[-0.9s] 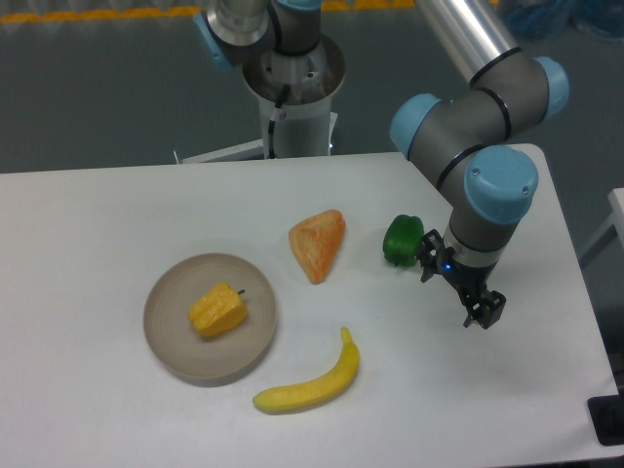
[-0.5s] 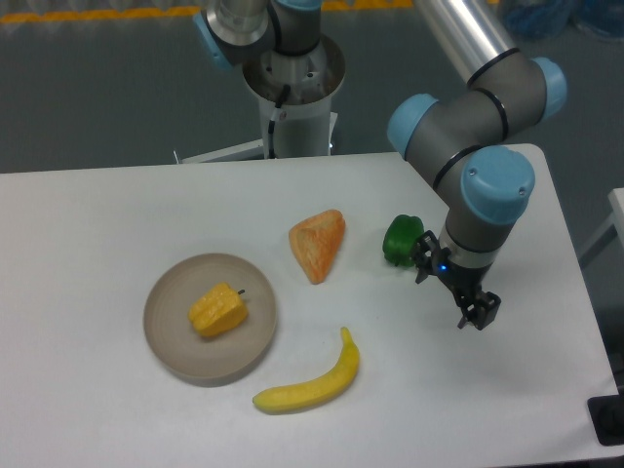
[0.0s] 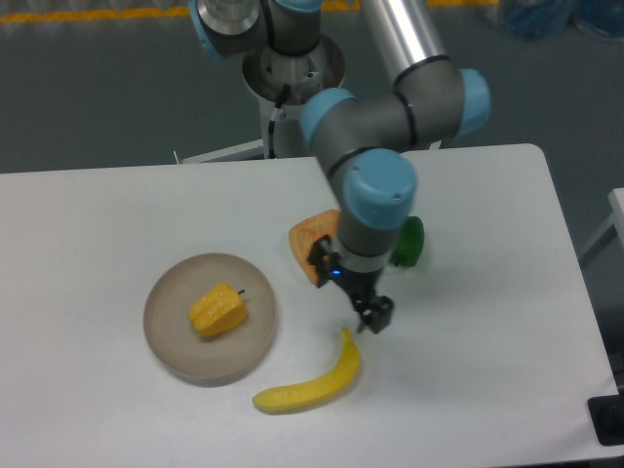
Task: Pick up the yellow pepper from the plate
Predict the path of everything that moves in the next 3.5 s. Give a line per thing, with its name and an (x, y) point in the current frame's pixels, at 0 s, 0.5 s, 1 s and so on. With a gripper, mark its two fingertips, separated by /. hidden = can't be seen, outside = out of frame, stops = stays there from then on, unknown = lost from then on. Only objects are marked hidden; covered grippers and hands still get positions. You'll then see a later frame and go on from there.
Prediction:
yellow pepper: (217, 310) (217, 310) (217, 310) (216, 310) (240, 309) (292, 304) (359, 290) (426, 276)
gripper: (371, 327)/(332, 287) (247, 321)/(209, 284) (229, 329)/(192, 294) (229, 322)/(196, 287) (227, 308)/(227, 308) (307, 305)/(307, 305) (421, 276)/(421, 276) (461, 265)/(460, 264)

